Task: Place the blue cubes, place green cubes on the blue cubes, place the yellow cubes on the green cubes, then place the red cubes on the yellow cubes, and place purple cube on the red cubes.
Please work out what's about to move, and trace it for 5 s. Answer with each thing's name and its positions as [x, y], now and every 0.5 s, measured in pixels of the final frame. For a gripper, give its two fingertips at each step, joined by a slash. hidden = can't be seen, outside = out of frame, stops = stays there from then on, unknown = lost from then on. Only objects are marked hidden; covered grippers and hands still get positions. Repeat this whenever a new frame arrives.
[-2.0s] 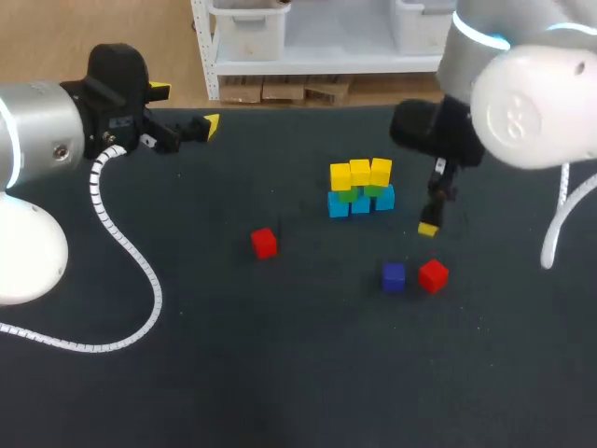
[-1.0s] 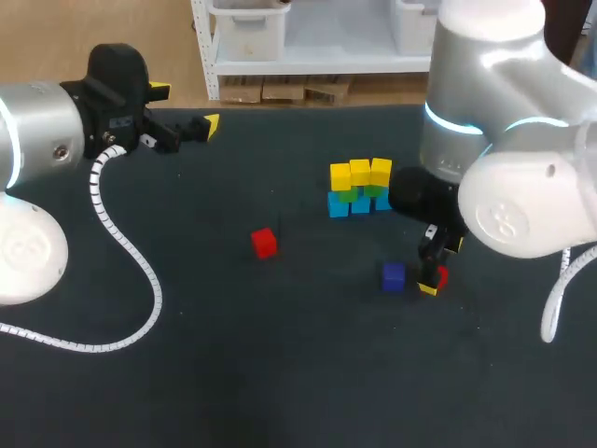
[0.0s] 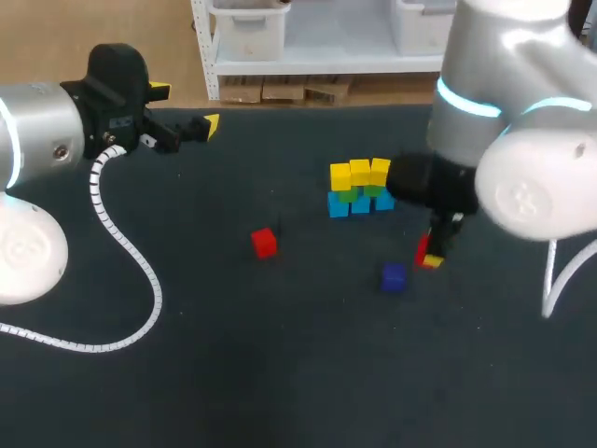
red cube: [429, 253] [445, 175] [405, 155] [384, 148] [379, 151] [374, 154] stops
robot's right gripper: [432, 263]/[435, 248] [452, 185]/[448, 168] [410, 163]/[406, 146] [389, 156]/[385, 141] [383, 157]/[378, 143] [379, 158]/[374, 145] [378, 162]/[373, 149] stops

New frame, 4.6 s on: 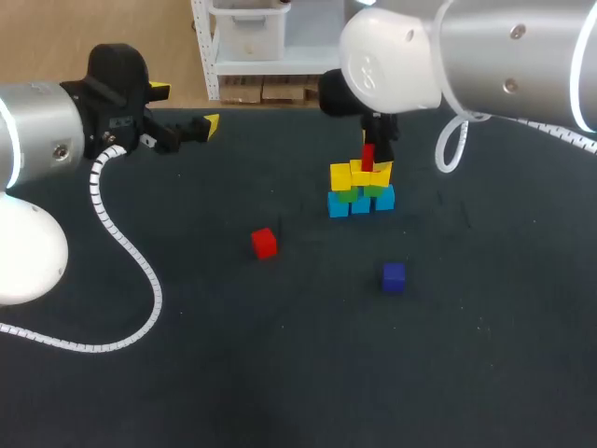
robot's right gripper: [379, 167]/[372, 146] [379, 164]/[373, 148] [379, 163]/[373, 149] [384, 174]/[371, 137] [397, 146]/[390, 106] [440, 108]/[449, 68] [474, 101]/[495, 62] [509, 103]/[541, 69] [533, 105]/[571, 76] [538, 109]/[577, 80] [537, 109]/[577, 80]

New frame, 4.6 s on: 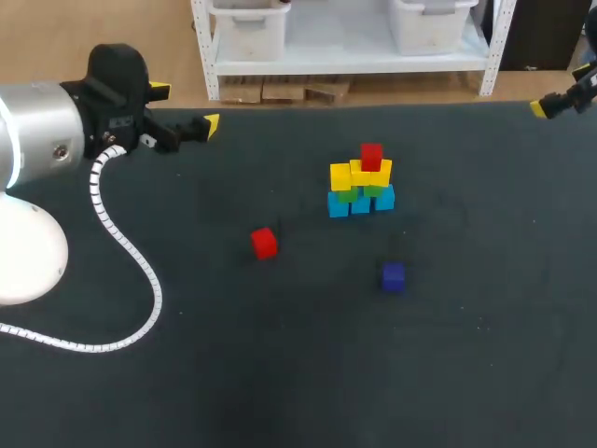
red cube: [264, 244] [264, 244] [264, 244] [264, 244] [264, 244] [264, 244] [264, 244] [265, 246] [265, 246] [264, 246] [285, 215]
robot's left gripper: [168, 93]/[212, 121] [168, 93]/[212, 121] [193, 85]/[231, 125] [244, 157]/[268, 205] [253, 212]/[273, 254] [261, 231]/[279, 271] [260, 229]/[278, 268] [259, 222]/[277, 261] [255, 223]/[271, 264] [258, 223]/[270, 256] [266, 225]/[270, 239]

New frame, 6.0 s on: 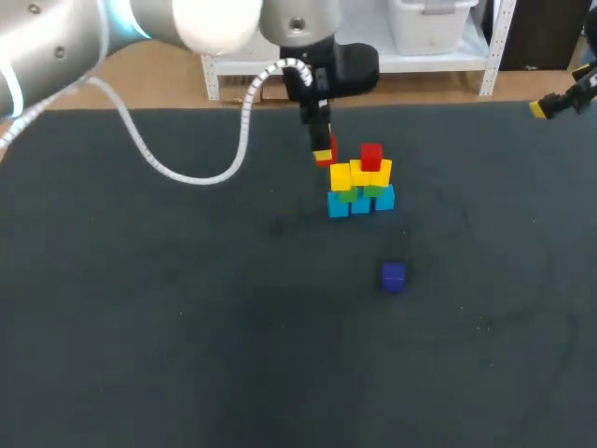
red cube: [326, 151] [338, 153] [348, 155] [350, 156] stops
robot's left gripper: [324, 141]/[324, 155] [339, 143]/[340, 156] [347, 146]/[347, 159] [350, 146]/[351, 159] [349, 150]/[351, 162] [349, 150]/[351, 162] [349, 152]/[351, 164] [350, 150]/[352, 164] [351, 150]/[353, 162] [351, 150]/[354, 163] [349, 131]/[357, 168]

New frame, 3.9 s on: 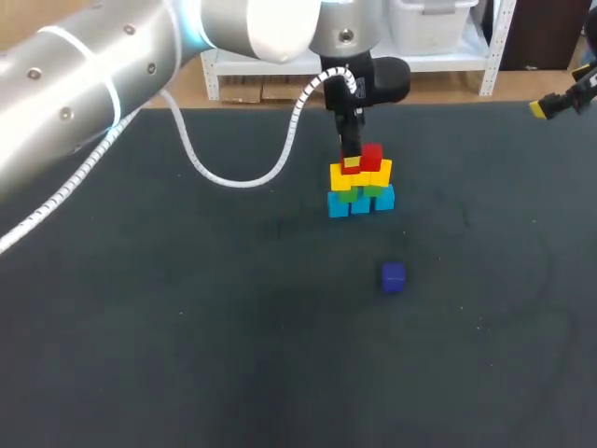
robot's left gripper: [350, 150]/[352, 162] [351, 150]/[354, 162] [350, 136]/[356, 171] [338, 113]/[349, 149] [293, 75]/[316, 111] [216, 60]/[254, 96] [128, 73]/[181, 99] [101, 105]/[156, 126] [114, 87]/[166, 113] [123, 87]/[174, 114] [121, 87]/[172, 113]

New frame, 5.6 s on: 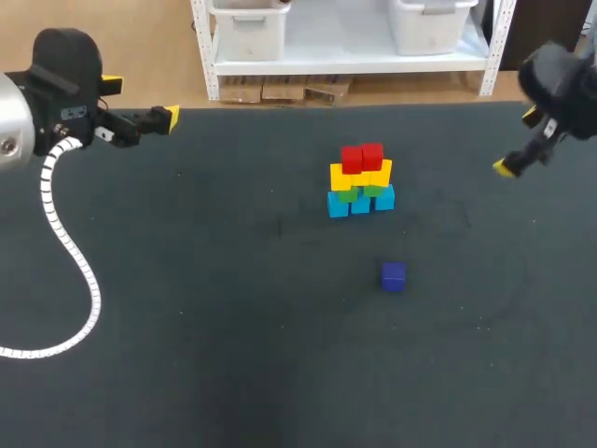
purple cube: [394, 277] [394, 277] [394, 277] [394, 277] [394, 277] [393, 276] [391, 266] [398, 233] [398, 184] [388, 152] [374, 139]
robot's right gripper: [500, 170]/[524, 127] [446, 246]/[454, 194] [420, 291]/[417, 233] [408, 294]/[403, 238] [401, 296]/[395, 243] [399, 290]/[394, 257] [398, 276]/[395, 258] [403, 243]/[401, 225] [407, 194]/[405, 174] [390, 157]/[386, 139] [379, 145]/[376, 129]

